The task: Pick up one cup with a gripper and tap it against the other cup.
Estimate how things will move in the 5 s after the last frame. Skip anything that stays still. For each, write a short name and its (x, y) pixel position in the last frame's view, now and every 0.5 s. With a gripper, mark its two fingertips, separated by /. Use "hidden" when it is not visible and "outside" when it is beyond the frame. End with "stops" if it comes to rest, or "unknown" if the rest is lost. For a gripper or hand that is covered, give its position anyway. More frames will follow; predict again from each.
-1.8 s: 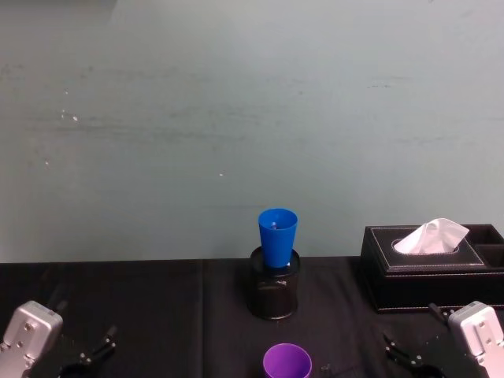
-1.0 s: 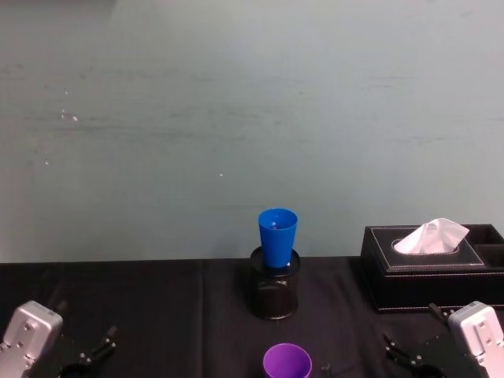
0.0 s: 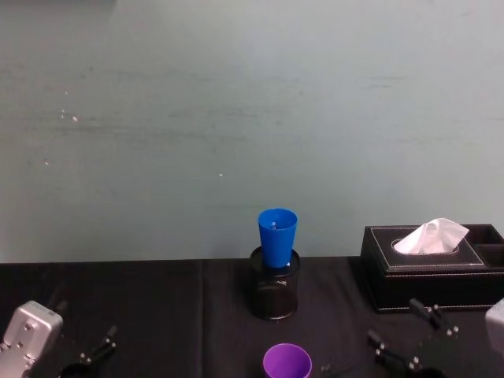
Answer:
robot's right gripper: (369, 335)/(409, 304) outside/(349, 366) outside/(319, 364) outside/(300, 350) outside/(284, 343) outside/(284, 343) outside/(281, 347) stops

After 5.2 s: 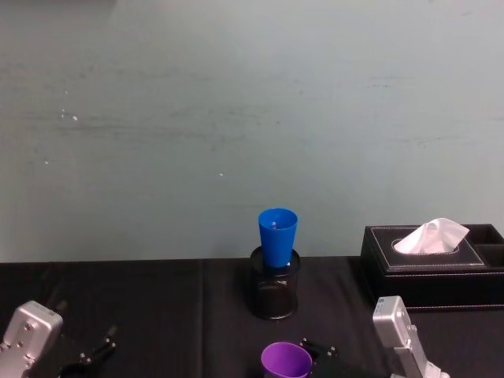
purple plastic cup: (286, 373) (286, 373) (286, 373) (286, 373) (286, 368) (286, 355) (287, 312) (286, 278) (284, 262) (284, 251) (283, 245)
robot's right gripper: outside/(281, 347) outside/(281, 347) outside/(281, 347) outside/(281, 347) outside/(281, 347) (264, 364)/(280, 333) (266, 311)/(283, 283) (264, 276)/(281, 251) (264, 259)/(281, 236) (265, 247)/(282, 226) (263, 240)/(280, 219)

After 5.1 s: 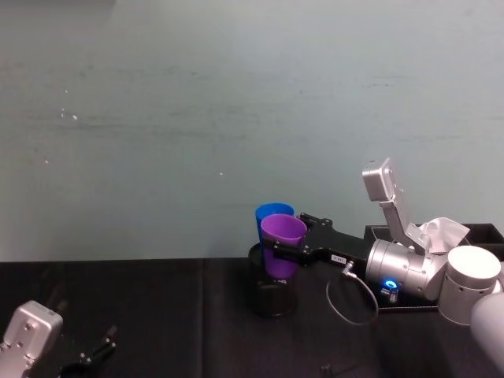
purple plastic cup: (282, 243) (281, 241) (281, 241) (281, 241) (281, 241) (281, 241) (281, 241) (281, 241) (281, 241) (280, 243) (280, 263)
robot's right gripper: (262, 239)/(280, 219) (261, 236)/(278, 216) (261, 237)/(278, 216) (261, 237)/(279, 216) (261, 237)/(279, 216) (261, 237)/(279, 216) (261, 237)/(279, 216) (261, 237)/(279, 216) (261, 237)/(279, 216) (261, 238)/(278, 217) (259, 261)/(276, 238)

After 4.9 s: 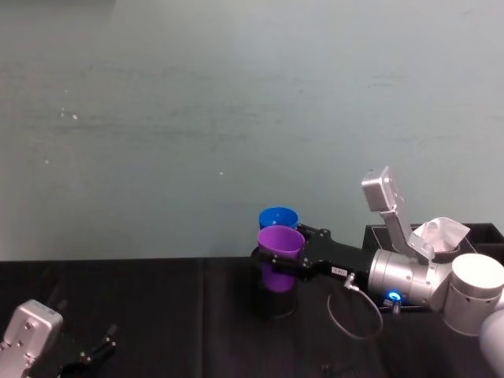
purple plastic cup: (280, 257) (280, 279) (290, 314) (292, 354) (293, 366) (293, 371) (293, 375) stops
robot's right gripper: (259, 255)/(276, 232) (259, 278)/(276, 253) (267, 315)/(285, 286) (272, 358)/(288, 325) outside/(287, 347) outside/(287, 351) outside/(290, 346) outside/(287, 335) (307, 313)/(343, 281) (345, 314)/(388, 294) (342, 318)/(385, 297)

